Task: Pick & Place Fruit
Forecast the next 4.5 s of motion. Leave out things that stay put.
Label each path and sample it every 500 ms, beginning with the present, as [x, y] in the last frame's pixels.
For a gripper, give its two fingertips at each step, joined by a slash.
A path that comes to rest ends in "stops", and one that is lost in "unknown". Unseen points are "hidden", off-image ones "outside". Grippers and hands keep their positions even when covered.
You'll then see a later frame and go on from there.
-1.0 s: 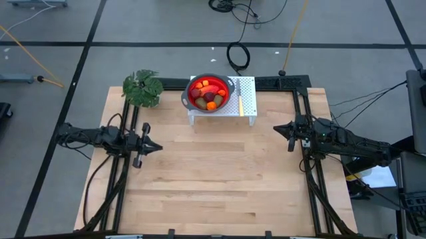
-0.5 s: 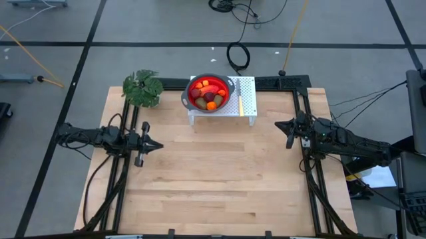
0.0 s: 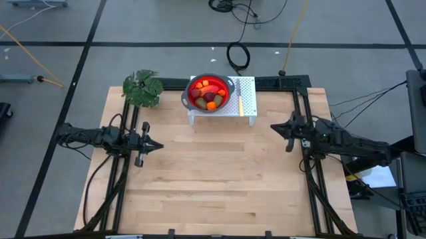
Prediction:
robot's right gripper: [271, 126]/[271, 126] [266, 134]/[266, 134] [265, 136]/[265, 136] [265, 133]/[265, 133] stops

